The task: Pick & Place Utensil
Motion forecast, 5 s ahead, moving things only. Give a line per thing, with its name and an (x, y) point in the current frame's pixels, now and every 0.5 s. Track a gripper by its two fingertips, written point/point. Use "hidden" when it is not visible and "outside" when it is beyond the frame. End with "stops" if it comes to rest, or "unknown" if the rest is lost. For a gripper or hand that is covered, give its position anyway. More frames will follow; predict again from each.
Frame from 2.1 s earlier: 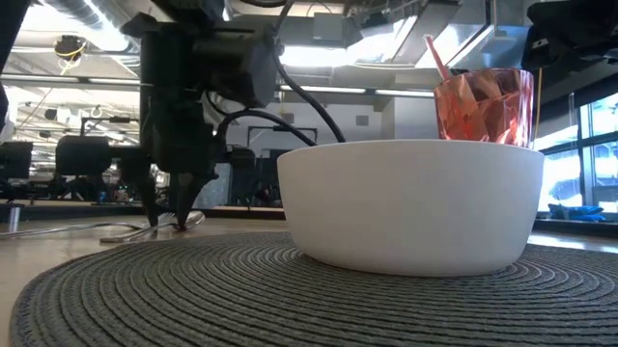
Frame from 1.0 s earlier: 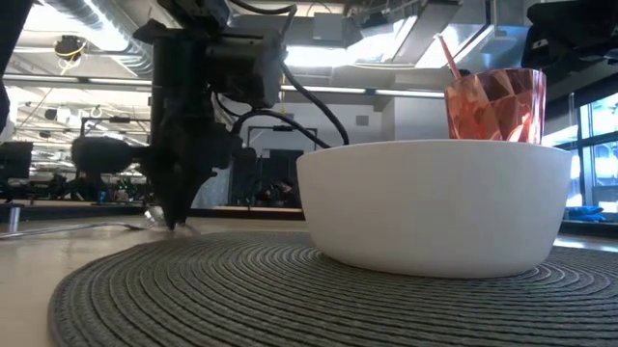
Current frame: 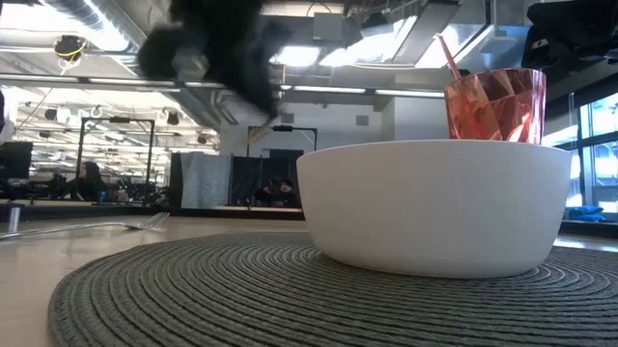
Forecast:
metal spoon: (266, 121) (360, 106) (455, 91) (529, 111) (531, 173) stops
white bowl: (434, 206) (434, 206) (434, 206) (434, 206) (448, 206) (437, 207) stops
robot's left gripper: (272, 125)/(271, 125) (431, 4)/(431, 3) (494, 117)/(494, 117) (490, 156)/(490, 155) (485, 161)/(487, 158) (393, 32)/(390, 21) (243, 77)/(243, 77) (167, 180)/(167, 180) (139, 210)/(147, 204) (115, 227)/(124, 225) (113, 235)/(118, 236)

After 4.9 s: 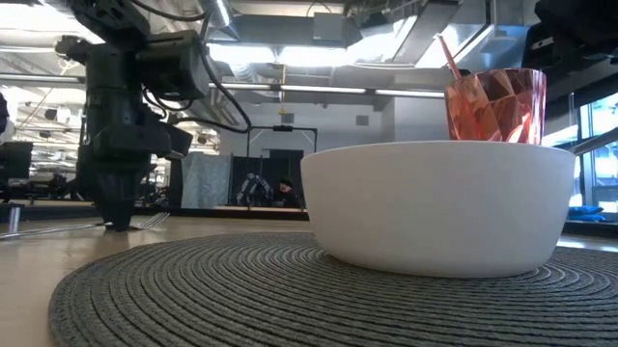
metal fork: (85, 227) (99, 223) (214, 189) (330, 156) (375, 153) (367, 172) (349, 187) stops
robot's left gripper: (114, 235)/(121, 236) (125, 230)/(125, 231) (231, 110)/(231, 110) (390, 101)/(390, 101) (387, 161)/(386, 161) (402, 158)/(399, 158) (336, 66)/(335, 66) (273, 11)/(273, 11) (187, 43)/(187, 43) (162, 52)/(162, 52) (158, 93)/(158, 93)

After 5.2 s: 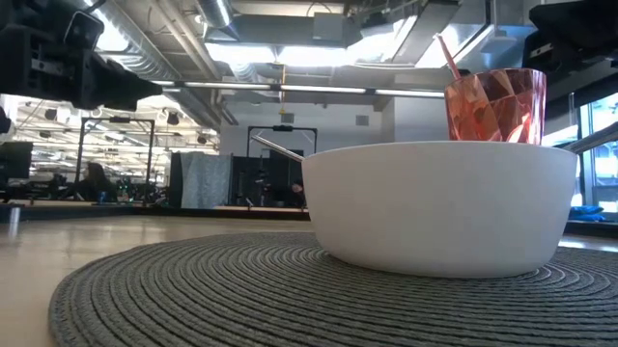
robot's right gripper: (536, 19)/(536, 19) (540, 7)/(535, 10) (540, 12)/(534, 16) stops

